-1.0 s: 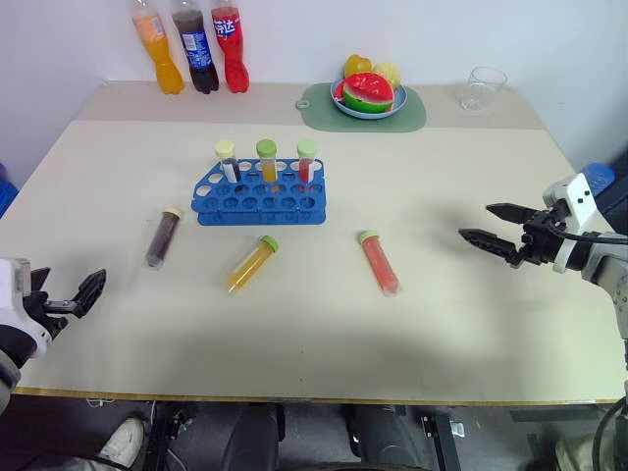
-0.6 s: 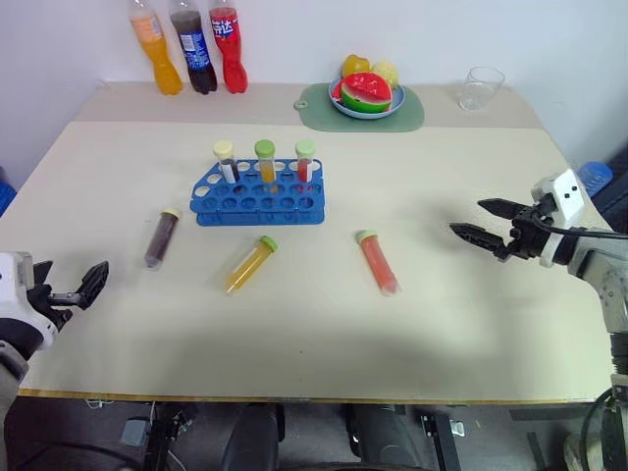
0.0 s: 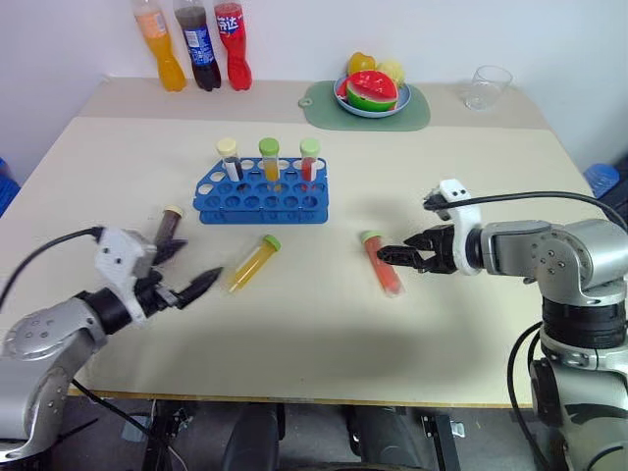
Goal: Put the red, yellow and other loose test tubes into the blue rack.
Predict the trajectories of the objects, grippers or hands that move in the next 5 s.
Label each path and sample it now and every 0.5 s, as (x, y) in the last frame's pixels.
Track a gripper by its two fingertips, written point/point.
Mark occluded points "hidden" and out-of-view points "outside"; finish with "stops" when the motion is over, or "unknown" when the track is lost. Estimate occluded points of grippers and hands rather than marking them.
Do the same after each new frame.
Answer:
red test tube with green cap: (383, 263) (374, 261) (364, 246) (335, 211) (289, 175) (294, 176) (285, 178) (288, 185) (290, 189) (294, 191) (297, 191)
yellow test tube with green cap: (253, 264) (245, 264) (245, 265) (247, 264) (245, 265) (242, 266) (239, 267) (239, 267) (239, 267) (238, 265) (226, 240)
dark test tube with cream cap: (165, 235) (156, 239) (154, 239) (157, 238) (154, 239) (150, 240) (147, 242) hidden hidden hidden (152, 240)
left gripper: (187, 241)/(223, 267) (260, 276)/(283, 321) (259, 285)/(284, 331) (230, 261)/(263, 295) (184, 228)/(226, 245) (194, 235)/(235, 254) (200, 235)/(240, 256) (214, 245)/(248, 261) (229, 255)/(255, 265) (237, 259)/(255, 265) (226, 237)/(240, 239)
right gripper: (377, 254)/(403, 241) (366, 251)/(376, 246) (353, 243)/(365, 235) (324, 210)/(340, 201) (278, 172)/(298, 163) (283, 174)/(301, 165) (275, 175)/(292, 167) (288, 209)/(302, 187) (302, 246)/(313, 209) (310, 272)/(319, 224) (306, 276)/(317, 231)

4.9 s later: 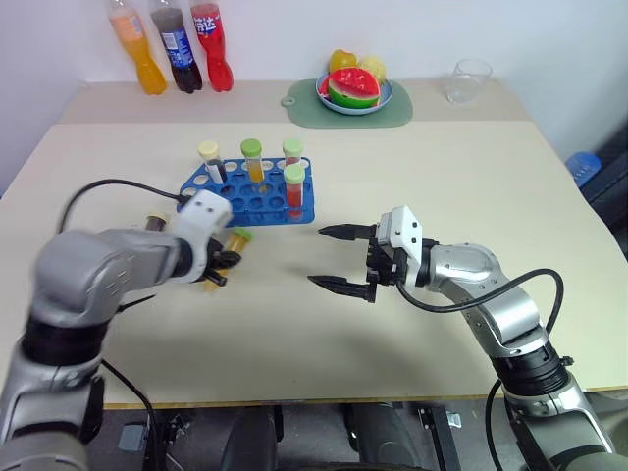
red test tube with green cap: (294, 191) (307, 191) (308, 191) (308, 191) (307, 191) (307, 191) (301, 191) (299, 191) (305, 191) stops
yellow test tube with green cap: (227, 259) (224, 165) (259, 167) (265, 173) (266, 187) (268, 191) (262, 192) (259, 192) (266, 191) stops
dark test tube with cream cap: (149, 241) (163, 236) (163, 236) (165, 236) (163, 236) (164, 236) (157, 239) (141, 222) (172, 173) (213, 162) (225, 177)
left gripper: (230, 256)/(240, 259) (213, 158)/(236, 159) (247, 159)/(269, 158) (252, 161)/(276, 160) (238, 159)/(279, 162) (129, 123)/(183, 128) (140, 199)/(176, 208) (141, 213)/(159, 220) (164, 166)/(183, 168) (198, 153)/(221, 151) (206, 165)/(232, 164)
right gripper: (307, 277)/(318, 231) (301, 273)/(315, 234) (301, 273)/(318, 235) (303, 272)/(320, 234) (303, 270)/(320, 233) (311, 264)/(329, 228) (306, 260)/(323, 224) (304, 263)/(322, 227) (304, 266)/(321, 230) (303, 265)/(320, 229) (308, 263)/(325, 226)

